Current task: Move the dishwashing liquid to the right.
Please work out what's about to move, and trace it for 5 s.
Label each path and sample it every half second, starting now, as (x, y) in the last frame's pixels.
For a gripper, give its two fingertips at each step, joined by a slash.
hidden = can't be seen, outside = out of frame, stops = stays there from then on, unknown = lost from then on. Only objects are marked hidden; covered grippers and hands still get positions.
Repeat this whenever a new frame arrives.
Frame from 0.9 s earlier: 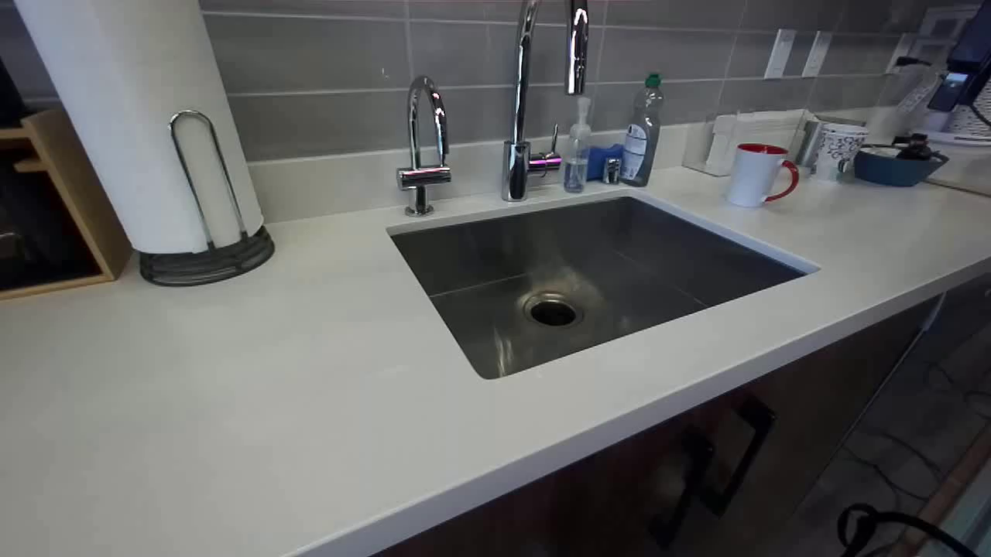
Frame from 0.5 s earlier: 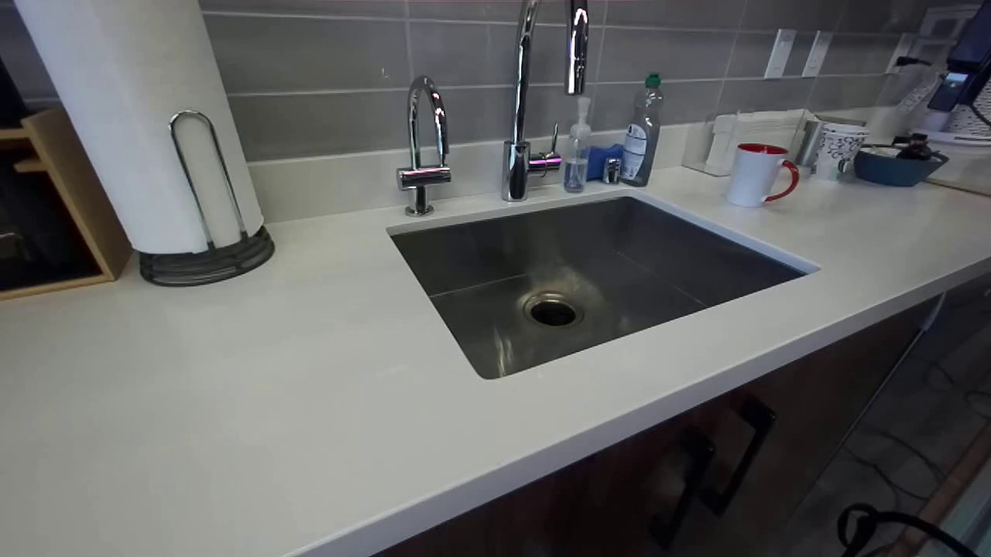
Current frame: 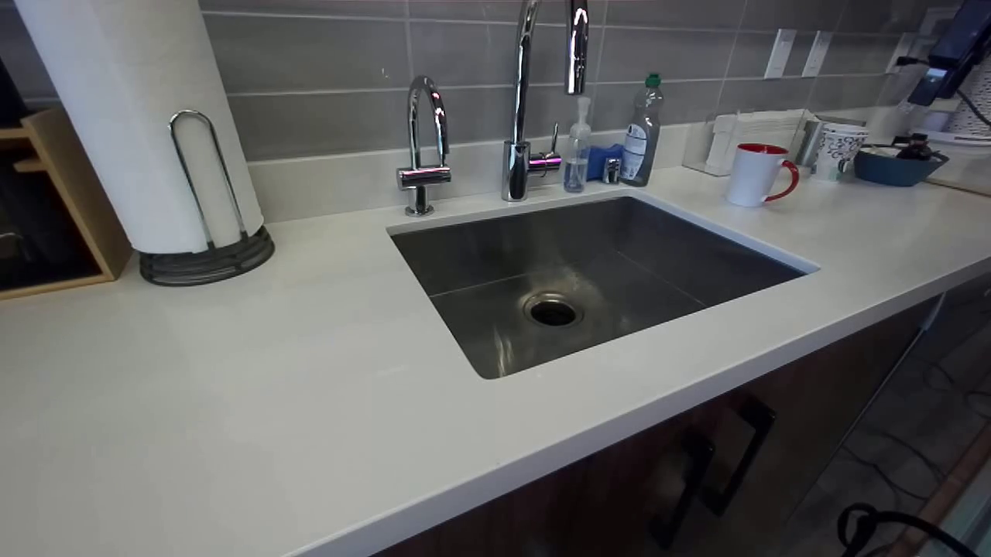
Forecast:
gripper: (938, 96)/(916, 103) (839, 90)/(808, 96) (768, 83)/(732, 84) (715, 79)/(678, 79) (709, 80)/(673, 80) (713, 89)/(676, 89) (701, 95)/(665, 96) (681, 96)/(646, 97) (662, 107)/(633, 108) (651, 110)/(632, 110) (664, 100)/(644, 101)

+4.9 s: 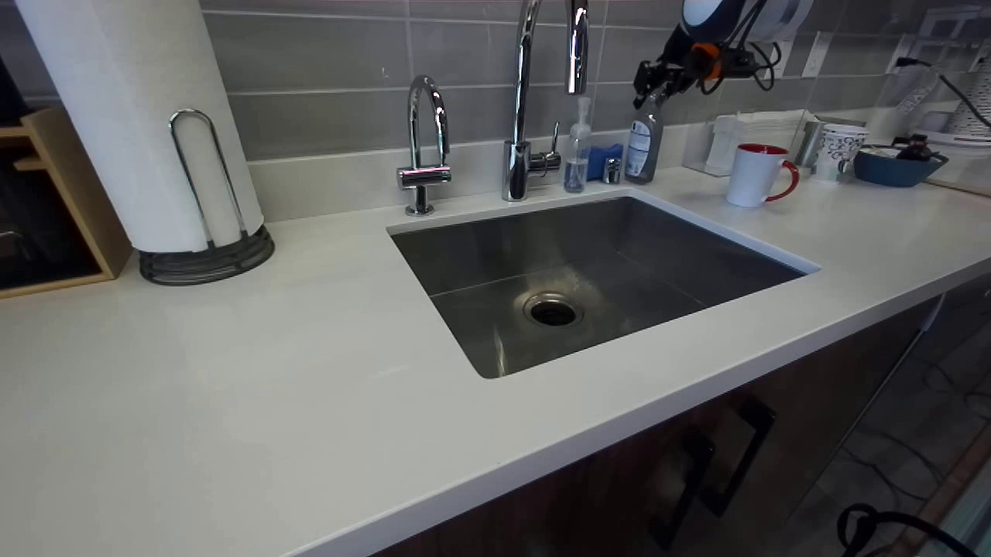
clear dish soap bottle with green cap: (646, 135) (678, 121) (695, 116) (696, 122) (698, 125) stops
gripper: (658, 106)/(638, 107) (693, 86)/(671, 86) (712, 89)/(690, 88) (714, 98)/(692, 98) (712, 98)/(691, 98) (712, 105)/(692, 104) (718, 103)/(689, 102) (750, 94)/(711, 95) (721, 91)/(681, 85) (698, 89)/(649, 81) (720, 80)/(665, 76)

